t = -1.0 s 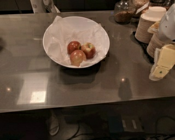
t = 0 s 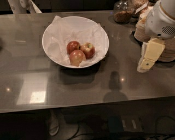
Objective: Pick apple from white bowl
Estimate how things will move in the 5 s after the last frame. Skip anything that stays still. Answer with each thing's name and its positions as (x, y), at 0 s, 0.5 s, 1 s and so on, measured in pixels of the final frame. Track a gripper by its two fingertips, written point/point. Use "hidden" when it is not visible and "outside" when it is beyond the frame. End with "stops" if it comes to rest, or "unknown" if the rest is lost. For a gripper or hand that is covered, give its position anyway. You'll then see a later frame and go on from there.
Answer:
robot gripper: (141, 71)/(136, 25) (130, 61)/(124, 16) (125, 58)/(119, 13) (117, 56)/(113, 13) (108, 56)/(105, 15) (103, 55)/(99, 17) (98, 55)/(92, 19) (94, 54)/(89, 24) (91, 51)/(88, 30) (91, 51)/(88, 35) (93, 57)/(87, 36)

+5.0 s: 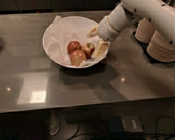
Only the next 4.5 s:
red-yellow apple: (88, 50) (88, 50) (88, 50) (88, 50) (88, 50) (88, 50) (87, 50) (88, 48) (91, 41) (94, 41)
robot gripper: (93, 57)/(87, 36) (91, 58)/(84, 37) (90, 59)/(82, 38) (89, 60)/(80, 39) (88, 60)/(81, 41) (88, 59)/(81, 42) (87, 58)/(81, 42) (89, 57)/(83, 40) (91, 51)/(85, 33) (94, 50)/(88, 32)

